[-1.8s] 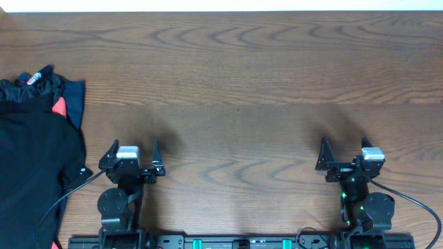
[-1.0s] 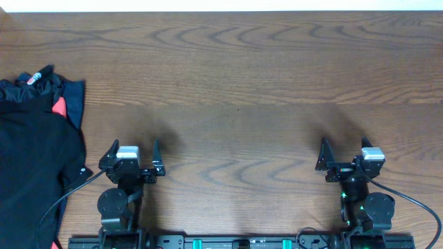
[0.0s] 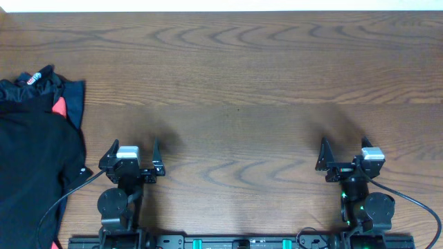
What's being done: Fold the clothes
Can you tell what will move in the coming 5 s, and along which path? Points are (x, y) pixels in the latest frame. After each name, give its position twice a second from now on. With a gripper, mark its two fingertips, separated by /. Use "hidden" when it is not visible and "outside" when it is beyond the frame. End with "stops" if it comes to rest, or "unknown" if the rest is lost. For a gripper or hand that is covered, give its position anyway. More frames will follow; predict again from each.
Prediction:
robot's left gripper: (118, 139)/(155, 139) (118, 139)/(155, 139) (118, 139)/(155, 139) (118, 139)/(155, 139) (118, 138)/(155, 138) (117, 129)/(157, 133) (102, 125)/(148, 131) (107, 143)/(142, 151) (98, 125)/(117, 123) (77, 68)/(93, 64) (37, 115)/(49, 105)
robot's right gripper: (324, 138)/(360, 138) (326, 137)/(362, 138) (326, 137)/(362, 138) (327, 145)/(366, 143) (326, 155)/(365, 152) (318, 157)/(354, 154) (309, 163)/(341, 161) (300, 172)/(328, 167) (293, 182)/(318, 175) (290, 189)/(313, 182) (287, 194)/(309, 188)

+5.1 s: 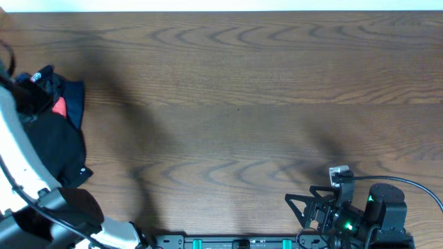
robot's left gripper: (33, 121)/(44, 110) (58, 132)/(67, 122) (53, 150)/(61, 141) (43, 162)/(56, 142) (58, 165)/(66, 152) (63, 157)/(64, 156) (65, 137)/(65, 136) (57, 157)/(76, 133) (50, 172)/(70, 146) (62, 168)/(75, 151) (70, 162)/(71, 161)
robot's right gripper: (287, 195)/(309, 189) (287, 198)/(309, 192) (286, 203)/(308, 197) stops

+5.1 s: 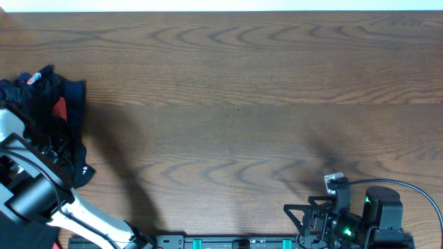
black shirt with white logo: (36, 168) (34, 165) (36, 160) (43, 155) (68, 152) (122, 133) (178, 123) (212, 130) (224, 133) stops
robot's left gripper: (71, 162)/(71, 161) (47, 134)/(48, 134) (49, 123)/(50, 122) (61, 96)/(62, 95) (107, 72)/(108, 71) (202, 65)/(203, 65) (280, 104)/(281, 104) (316, 142)/(317, 143) (275, 110)/(304, 124) (213, 73)/(245, 76) (152, 89)/(177, 83)
robot's right gripper: (286, 205)/(308, 199) (286, 204)/(308, 198) (286, 204)/(309, 197) (287, 203)/(309, 197) (287, 203)/(309, 197) (287, 204)/(309, 198) (286, 205)/(309, 199) (286, 205)/(309, 199) (286, 207)/(309, 200) (287, 206)/(310, 200) (293, 200)/(319, 198)

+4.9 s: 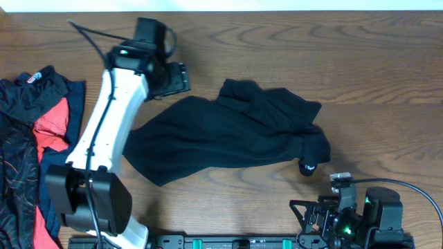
black shirt with white logo: (221, 132) (221, 132) (221, 132) (221, 132) (221, 132) (221, 132) (221, 132) (220, 131) (228, 127) (249, 124) (258, 123)
robot's left gripper: (157, 87)/(183, 81) (156, 100)/(178, 95) (156, 109)/(177, 104) (139, 111)/(160, 104) (142, 110)/(163, 103) (145, 118)/(165, 112) (147, 123)/(167, 118) (147, 123)/(167, 118) (148, 123)/(168, 117) (157, 130)/(173, 125) (193, 161)/(211, 163)
robot's right gripper: (292, 201)/(318, 198) (292, 200)/(319, 208) (290, 166)/(317, 175) (288, 166)/(315, 176) (303, 168)/(334, 178) (307, 168)/(334, 177) (308, 154)/(319, 157) (314, 143)/(314, 143) (332, 100)/(332, 100) (354, 67)/(354, 67) (346, 78)/(346, 78)

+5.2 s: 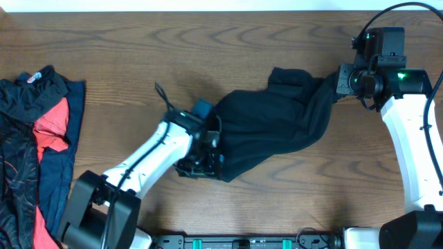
black shirt with white logo: (257, 123) (257, 123) (257, 123) (256, 122) (250, 119) (243, 116) (242, 115) (242, 106) (242, 96) (245, 93) (253, 111)
robot's left gripper: (200, 174)/(220, 177) (224, 170)/(246, 173) (226, 177)/(248, 178) (226, 175)/(245, 175) (189, 157)/(208, 153) (164, 145)/(185, 140) (176, 142)/(177, 142) (169, 109)/(170, 108) (146, 74)/(147, 74) (140, 75)/(141, 75) (128, 82)/(129, 82)
robot's right gripper: (345, 79)/(345, 79) (341, 80)/(341, 80) (337, 82)/(337, 82) (335, 83)/(335, 83) (334, 83)/(334, 83) (334, 85)/(334, 85) (333, 86)/(333, 86) (334, 85)/(334, 85) (334, 82)/(334, 82) (346, 73)/(346, 73) (374, 72)/(374, 72)

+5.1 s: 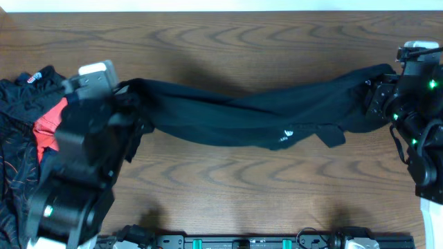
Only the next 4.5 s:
black shirt with white logo: (255, 114) (264, 112) (268, 108) stops
robot's left gripper: (131, 80)/(132, 80) (168, 82)/(169, 81) (181, 86)/(182, 86) (167, 63)/(175, 61) (170, 83)/(190, 80) (202, 103)/(222, 103) (216, 111)/(237, 112) (216, 102)/(233, 102) (197, 78)/(213, 76) (196, 91)/(209, 89)
robot's right gripper: (374, 73)/(374, 73) (355, 76)/(355, 76) (354, 80)/(354, 80) (353, 88)/(353, 88) (351, 93)/(351, 93) (350, 92)/(350, 92) (348, 91)/(348, 91) (347, 93)/(347, 93) (347, 95)/(347, 95) (347, 98)/(347, 98)

